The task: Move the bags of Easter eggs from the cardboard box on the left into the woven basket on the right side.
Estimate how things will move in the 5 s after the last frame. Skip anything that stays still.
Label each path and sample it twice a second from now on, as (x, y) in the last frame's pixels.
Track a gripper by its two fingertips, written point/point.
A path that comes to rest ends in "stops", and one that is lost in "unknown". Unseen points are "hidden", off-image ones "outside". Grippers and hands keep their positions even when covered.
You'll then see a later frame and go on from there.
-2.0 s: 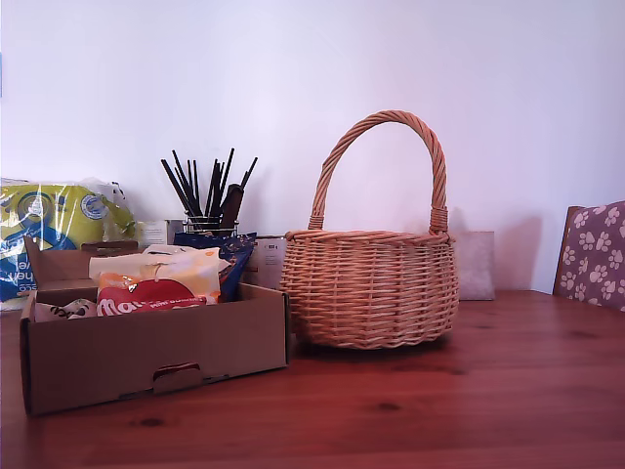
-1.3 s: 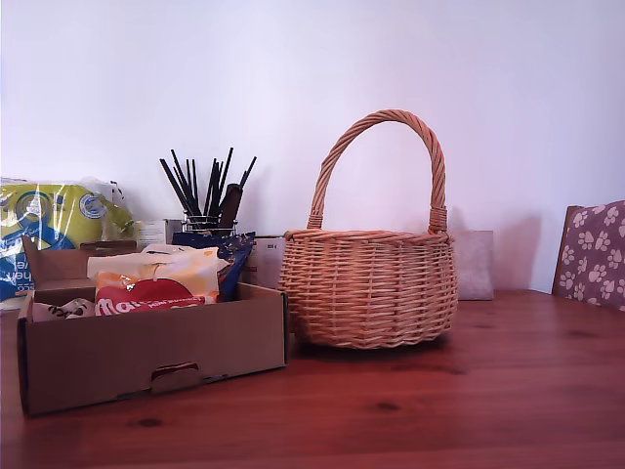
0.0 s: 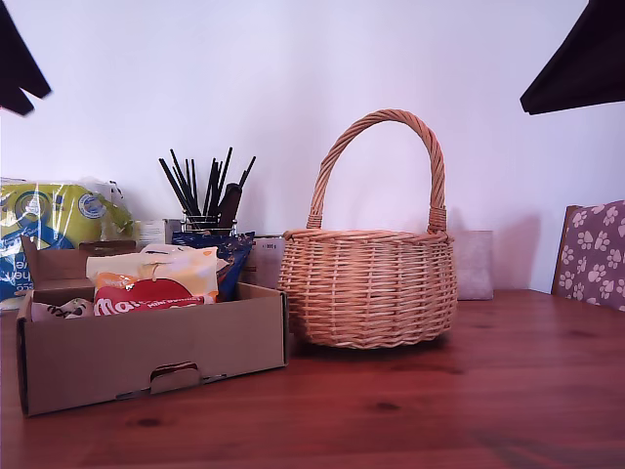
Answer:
red Maltesers bag: (157, 311) (157, 311) (157, 311) (156, 291) (153, 299) (144, 309) (139, 293) (180, 214) (268, 108) (323, 77) (328, 157)
left gripper: (48, 95)/(29, 112) (107, 198)/(78, 206) (134, 299)/(106, 291) (188, 249)/(156, 242) (170, 290)/(132, 275) (150, 331)/(121, 316) (141, 316)/(126, 305) (186, 226)/(175, 218) (276, 115)/(264, 110) (330, 72)/(316, 68) (331, 130)/(310, 127)
right gripper: (522, 101)/(528, 113) (520, 99)/(527, 111) (520, 99)/(527, 111) (520, 99)/(528, 111) (520, 99)/(528, 111) (520, 99)/(528, 111) (520, 99)/(528, 111) (523, 98)/(531, 110) (531, 95)/(538, 108) (535, 94)/(542, 107) (536, 94)/(542, 107)

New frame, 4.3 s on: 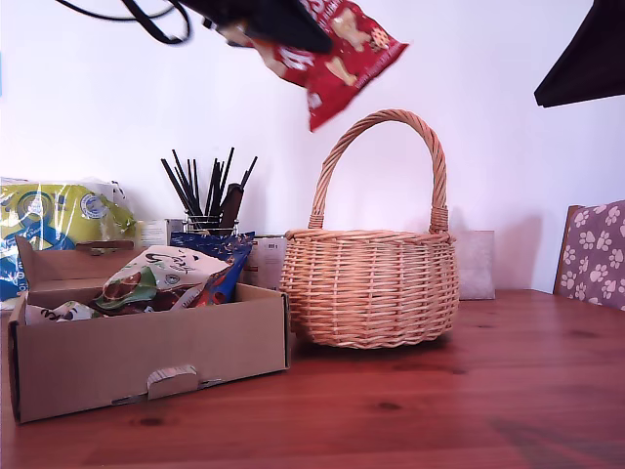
red Maltesers bag: (321, 45) (326, 125) (330, 205) (334, 270) stops
left gripper: (330, 49)/(318, 45) (331, 107)/(312, 103) (331, 165)/(306, 161) (326, 204)/(297, 200) (293, 163)/(280, 161) (231, 143)/(224, 142) (149, 137)/(144, 135) (115, 158)/(99, 161) (136, 217)/(117, 216) (179, 292)/(160, 285) (158, 319)/(142, 312)
right gripper: (535, 94)/(542, 107) (535, 94)/(542, 107) (536, 94)/(543, 107) (536, 94)/(543, 107) (536, 94)/(543, 107) (534, 87)/(540, 99) (529, 75)/(535, 87) (517, 72)/(524, 85) stops

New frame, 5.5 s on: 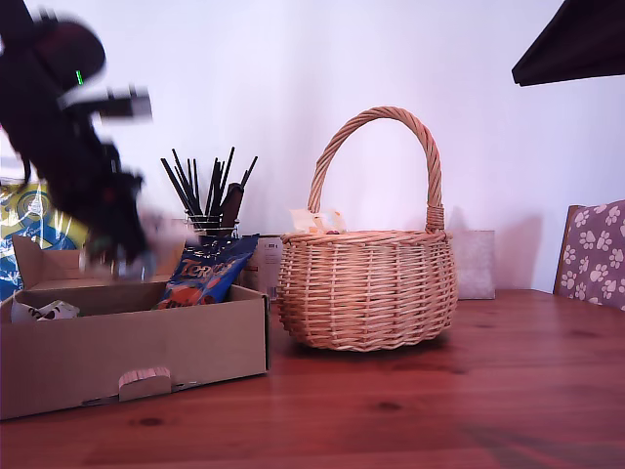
white and green Galaxy bag: (135, 244) (180, 132) (298, 73) (341, 129) (377, 177) (379, 203) hidden hidden hidden hidden hidden
left gripper: (145, 259)/(132, 259) (192, 140)/(182, 143) (311, 80)/(302, 83) (351, 138)/(339, 140) (384, 187)/(369, 189) (386, 210)/(371, 212) (386, 220)/(367, 220) (358, 209)/(341, 207) (286, 164)/(279, 162) (186, 191)/(180, 192) (220, 159)/(214, 162)
right gripper: (513, 71)/(520, 84) (513, 74)/(520, 87) (514, 77)/(520, 90) (515, 80)/(522, 93) (516, 82)/(522, 95) (516, 82)/(522, 95) (514, 81)/(520, 94) (511, 81)/(518, 93) (508, 79)/(516, 92) (485, 60)/(492, 75) (485, 59)/(492, 75)

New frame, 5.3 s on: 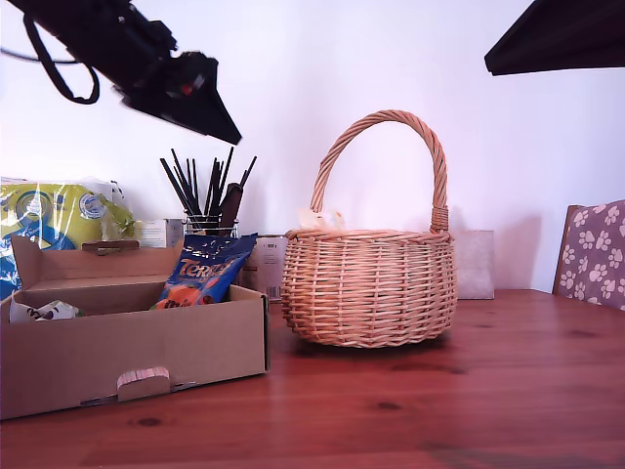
white chocolate bag with dark lettering: (51, 338) (51, 338) (51, 338) (51, 338) (51, 338) (51, 338) (51, 338) (51, 338) (52, 338) (57, 338) (64, 337)
left gripper: (240, 140)/(235, 144) (226, 145)/(220, 150) (210, 159)/(203, 164) (228, 167)/(223, 172) (222, 251)/(217, 256) (223, 261)/(217, 267) (203, 270)/(198, 275) (177, 282)/(166, 281) (202, 286)/(170, 282) (226, 235)/(181, 233) (245, 139)/(197, 142)
right gripper: (485, 59)/(491, 74) (485, 59)/(491, 74) (484, 57)/(490, 71) (483, 55)/(490, 70) (483, 55)/(490, 70) (483, 55)/(490, 70) (483, 54)/(489, 70) (481, 53)/(488, 68) (481, 52)/(488, 67) (479, 62)/(485, 77) (474, 80)/(481, 95)

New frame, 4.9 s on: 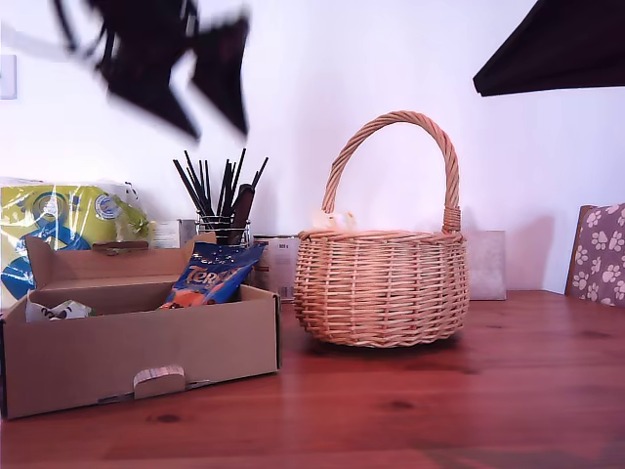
blue Terry's bag: (206, 290) (201, 290) (199, 290) (199, 291) (191, 292) (181, 293) (174, 281) (205, 207) (272, 96) (342, 132) (374, 178)
white chocolate bag with dark lettering: (64, 337) (58, 338) (57, 338) (56, 338) (49, 338) (41, 337) (32, 337) stops
cardboard box: (140, 328) (134, 329) (133, 329) (132, 329) (127, 329) (121, 327) (112, 326) stops
left gripper: (245, 136)/(197, 139) (241, 167)/(192, 169) (240, 240)/(193, 238) (230, 269)/(185, 261) (204, 318)/(166, 315) (185, 330)/(156, 329) (173, 307)/(159, 307) (209, 216)/(198, 218) (275, 99)/(267, 103) (345, 138)/(337, 142) (375, 185)/(366, 189)

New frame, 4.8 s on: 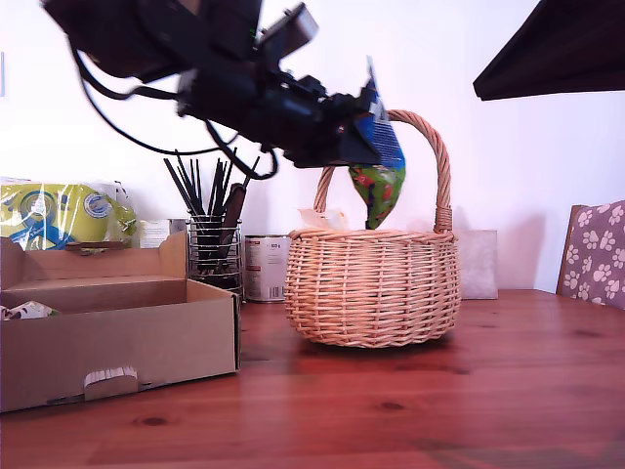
blue Terry's bag: (377, 150) (372, 206) (368, 237) (376, 243) (395, 252) (409, 255) (413, 255) (409, 255) stops
white chocolate bag with dark lettering: (29, 337) (29, 337) (29, 337) (29, 337) (29, 337) (39, 336) (46, 335) (40, 335) (37, 335) (33, 336) (25, 342)
cardboard box: (108, 326) (108, 326) (108, 326) (108, 326) (108, 326) (116, 325) (122, 325) (118, 325) (116, 325) (113, 325) (108, 327)
left gripper: (380, 158)/(372, 162) (370, 213)/(359, 216) (363, 241)/(351, 245) (383, 226)/(365, 227) (391, 220)/(374, 221) (331, 194)/(320, 197) (243, 163)/(237, 164) (169, 172)/(158, 169) (99, 214)/(76, 204) (70, 285)/(43, 268) (58, 342)/(35, 324)
right gripper: (474, 84)/(481, 99) (474, 84)/(481, 99) (474, 84)/(481, 99) (474, 84)/(481, 99) (474, 84)/(481, 99) (463, 72)/(470, 88) (454, 62)/(462, 79) (457, 63)/(465, 79) (455, 58)/(461, 74) stops

